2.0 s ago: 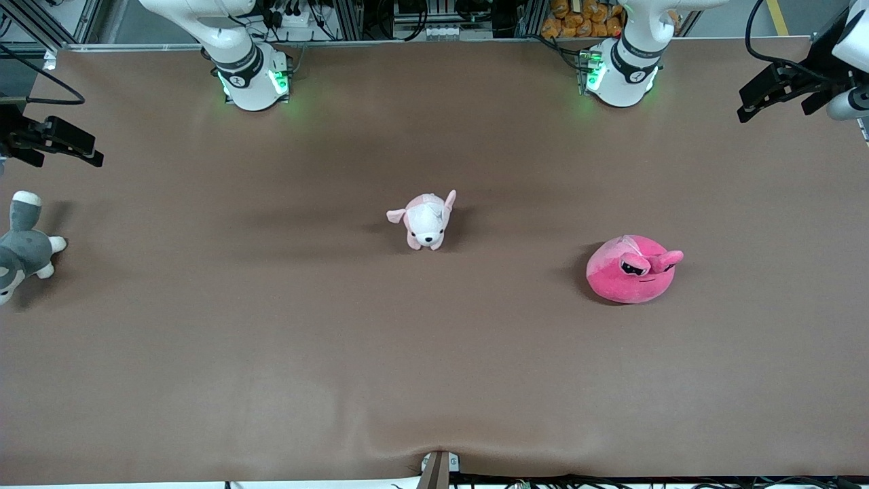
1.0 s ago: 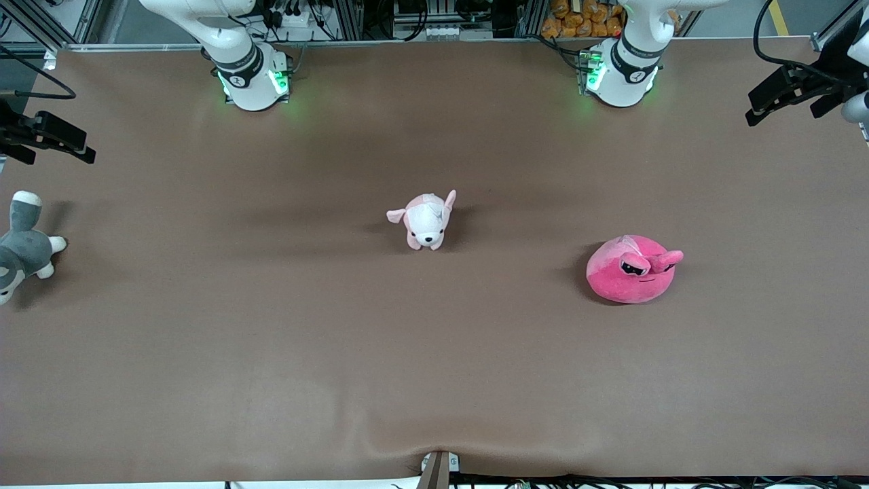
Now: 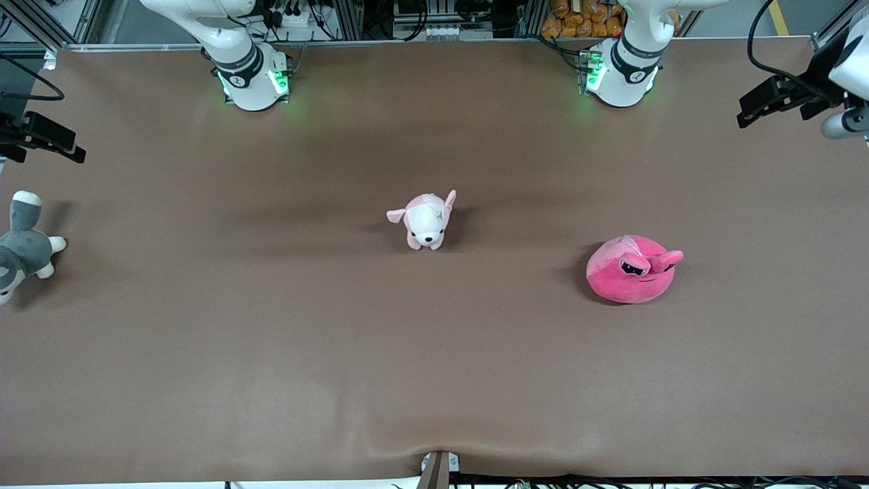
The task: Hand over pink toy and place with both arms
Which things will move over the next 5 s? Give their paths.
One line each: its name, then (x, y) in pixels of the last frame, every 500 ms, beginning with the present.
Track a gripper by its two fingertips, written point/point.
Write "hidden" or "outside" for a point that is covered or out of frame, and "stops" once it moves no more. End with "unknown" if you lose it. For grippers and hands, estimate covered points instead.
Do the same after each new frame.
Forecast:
robot's left gripper: (743, 125)/(802, 115) (739, 130)/(798, 121) (735, 133)/(792, 124) (729, 139)/(785, 130) (731, 146)/(786, 136) (733, 154)/(787, 144) (737, 162)/(789, 151) (740, 174)/(789, 160) (737, 185)/(781, 166) (741, 188)/(780, 163) (735, 200)/(766, 167)
robot's right gripper: (26, 158)/(82, 158) (16, 154)/(71, 155) (16, 150)/(72, 148) (14, 146)/(69, 145) (13, 148)/(69, 146) (12, 148)/(69, 148) (29, 158)/(81, 157) (31, 150)/(81, 146) (39, 150)/(91, 146) (59, 160)/(110, 156) (75, 166)/(126, 163)

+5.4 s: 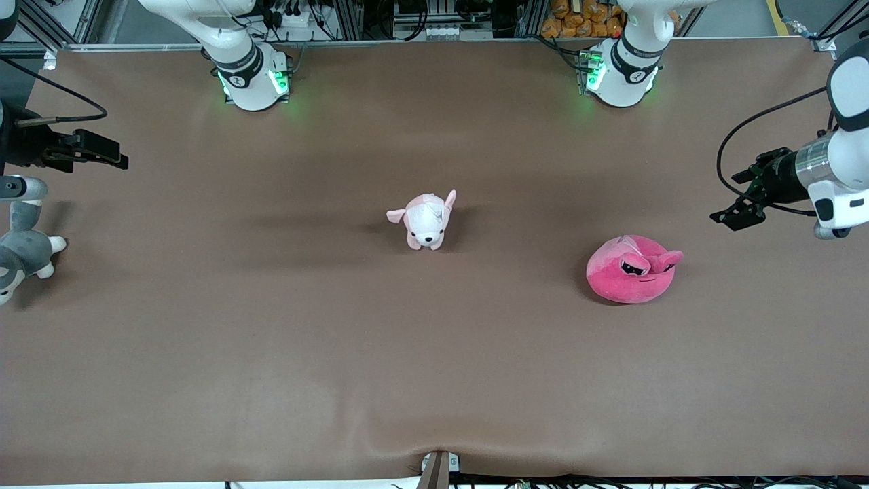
bright pink round plush toy: (633, 269) (633, 269) (633, 269) (633, 269) (633, 272) (634, 274) (598, 261) (563, 247) (526, 230) (494, 211) (473, 205)
robot's left gripper: (717, 215)/(737, 179) (698, 241)/(705, 200) (686, 262)/(688, 221) (672, 269)/(673, 233) (664, 257)/(664, 250) (662, 258)/(662, 252) (644, 249)/(644, 243) (590, 232)/(589, 226) (546, 206)/(545, 199) (511, 187)/(510, 181) (478, 172)/(477, 166)
robot's right gripper: (74, 167)/(125, 163) (71, 170)/(121, 167) (70, 172)/(120, 169) (77, 176)/(126, 174) (77, 182)/(126, 180) (75, 183)/(125, 180) (75, 185)/(125, 182) (95, 194)/(144, 192) (127, 205)/(174, 201) (188, 223)/(231, 203) (282, 233)/(321, 197)

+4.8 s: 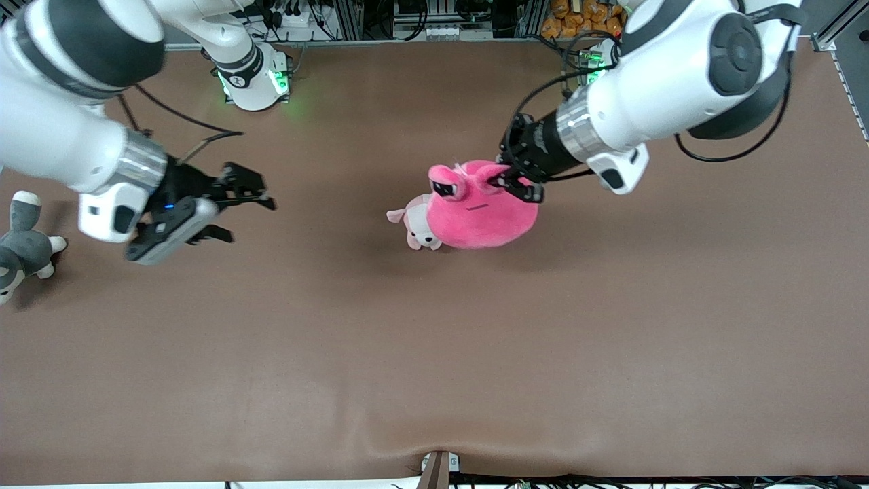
bright pink round plush toy: (481, 205) (463, 205) (458, 205) (456, 206) (455, 206) (456, 206) (416, 219) (345, 240) (273, 248) (220, 245) (211, 245)
robot's left gripper: (492, 176)/(491, 170) (473, 174)/(472, 168) (470, 177)/(469, 170) (466, 176)/(465, 170) (466, 176)/(465, 170) (466, 176)/(465, 170) (471, 186)/(469, 170) (499, 207)/(492, 157) (596, 216)/(607, 167) (686, 213)/(719, 180) (731, 204)/(786, 190)
robot's right gripper: (235, 236)/(274, 206) (327, 215)/(364, 175) (370, 190)/(404, 147) (402, 180)/(436, 137) (406, 197)/(440, 156) (417, 199)/(436, 177) (419, 195)/(424, 189) (341, 218)/(347, 213) (238, 240)/(242, 235) (185, 234)/(188, 229) (181, 239)/(184, 234)

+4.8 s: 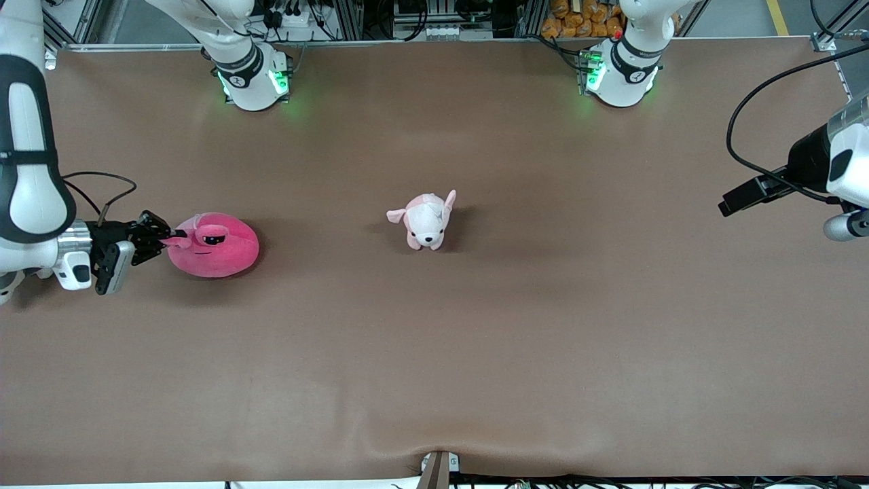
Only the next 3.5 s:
robot's left gripper: (728, 210)/(778, 191) (745, 167)/(807, 155) (741, 136)/(801, 126) (743, 132)/(803, 121) (750, 128)/(809, 117) (763, 122)/(823, 110) (763, 117)/(824, 104) (763, 114)/(824, 101)
robot's right gripper: (182, 238)/(184, 234) (164, 253)/(173, 233) (138, 263)/(157, 233) (126, 249)/(158, 221) (84, 207)/(134, 191) (59, 168)/(109, 166) (53, 149)/(106, 152) (50, 154)/(104, 157)

